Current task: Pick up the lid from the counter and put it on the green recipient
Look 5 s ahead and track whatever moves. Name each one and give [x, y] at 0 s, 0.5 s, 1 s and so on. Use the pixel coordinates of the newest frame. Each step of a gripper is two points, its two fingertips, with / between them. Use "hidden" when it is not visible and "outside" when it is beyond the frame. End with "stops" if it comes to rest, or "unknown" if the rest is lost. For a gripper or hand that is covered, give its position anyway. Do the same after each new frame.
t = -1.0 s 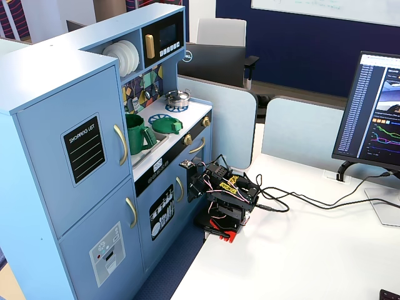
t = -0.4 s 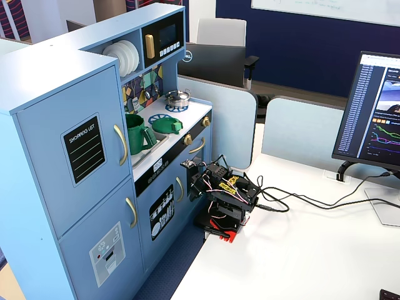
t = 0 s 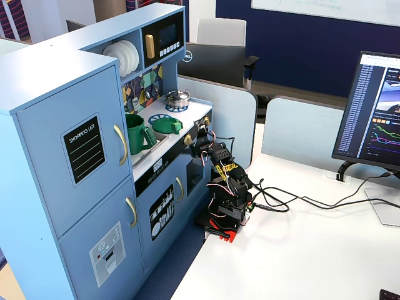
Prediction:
green lid: [167, 125] [167, 125] [167, 125] [166, 125] [158, 114] [148, 105] [136, 113] [133, 117] stops
black robot gripper: [184, 152]/[186, 151] [173, 133]/[176, 131] [168, 129]/[177, 124] [169, 127]/[174, 123] [163, 115]/[167, 112] [154, 105]/[159, 102] [142, 113]/[147, 109] [137, 117]/[142, 113] [135, 117]/[142, 112] [133, 116]/[143, 108] [140, 124]/[152, 114]

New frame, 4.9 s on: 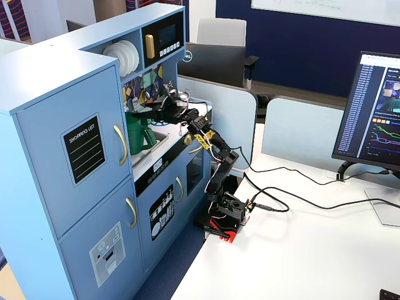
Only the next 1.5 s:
black robot gripper: [131, 115]/[144, 105] [173, 163]/[182, 152] [186, 201]/[189, 199] [188, 204]/[191, 202]

